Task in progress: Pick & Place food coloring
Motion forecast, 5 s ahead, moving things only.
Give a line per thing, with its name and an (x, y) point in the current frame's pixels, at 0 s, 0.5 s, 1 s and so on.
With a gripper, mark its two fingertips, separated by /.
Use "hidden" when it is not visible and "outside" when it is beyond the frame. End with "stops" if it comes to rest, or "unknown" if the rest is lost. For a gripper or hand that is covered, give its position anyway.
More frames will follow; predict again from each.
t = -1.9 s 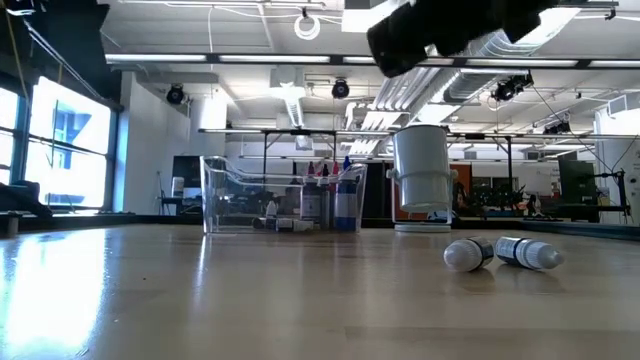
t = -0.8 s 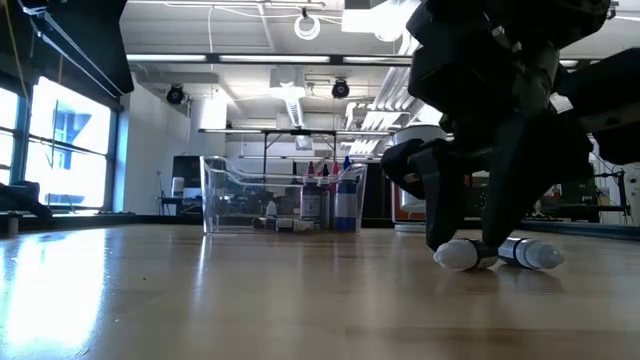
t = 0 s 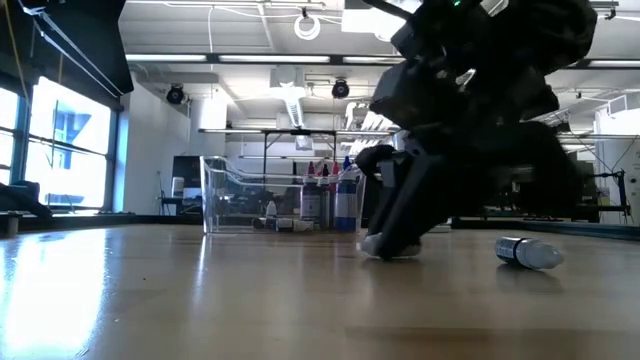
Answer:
white-capped food coloring bottle: (390, 245) (290, 122) (275, 208) (273, 222) stops
white-capped food coloring bottle: (528, 253) (528, 253) (528, 253) (528, 253) (528, 253) (528, 253) (535, 250) (547, 250) stops
robot's left gripper: (123, 93)/(129, 91) (126, 92)/(132, 90) (135, 89)/(143, 86) (140, 86)/(148, 83) (142, 86)/(150, 82) (143, 86)/(149, 82) (147, 83)/(153, 81) (152, 81)/(158, 78) stops
robot's right gripper: (374, 253)/(366, 250) (271, 117)/(274, 113) (284, 164)/(287, 162) (286, 91)/(288, 90) (460, 156)/(437, 165) (548, 179)/(487, 184) (552, 261)/(512, 260) (520, 286)/(484, 283) (418, 239)/(396, 235) (403, 230)/(383, 226) (416, 242)/(398, 240)

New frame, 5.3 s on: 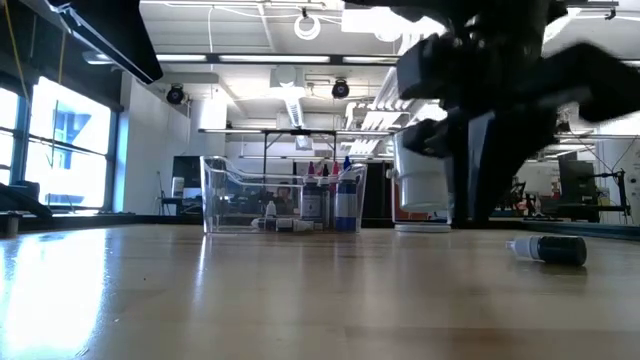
white-capped food coloring bottle: (549, 250) (549, 250) (542, 248) (476, 241) (356, 149) (303, 158) (308, 213) (306, 222) stops
robot's left gripper: (153, 80)/(159, 77) (156, 79)/(162, 75) (158, 78)/(165, 74) (159, 78)/(166, 73) (160, 77)/(168, 71) (162, 76)/(170, 70) (167, 70)/(175, 66) (137, 6)/outside (131, 69)/(135, 60) (131, 76)/(136, 65) (130, 99)/(136, 90)
robot's right gripper: (470, 224)/(454, 224) (558, 217)/(544, 221) (563, 259)/(548, 260) (536, 283)/(524, 282) (309, 132)/(311, 130) (298, 135)/(302, 136) (283, 122)/(290, 125) outside/(395, 0) outside/(486, 0) (502, 46)/(496, 52) (501, 71)/(495, 77)

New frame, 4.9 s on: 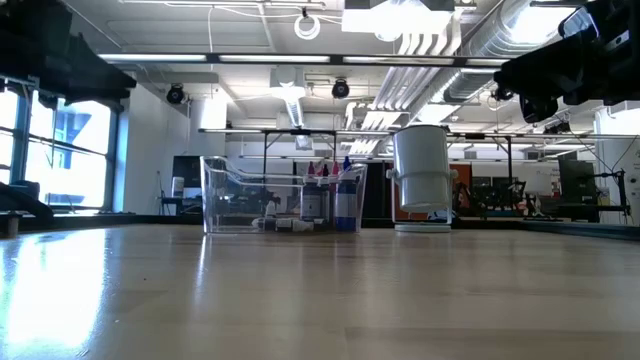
robot's left gripper: (131, 88)/(136, 78) (114, 147)/(114, 140) (82, 179)/(84, 167) (58, 193)/(54, 183) stops

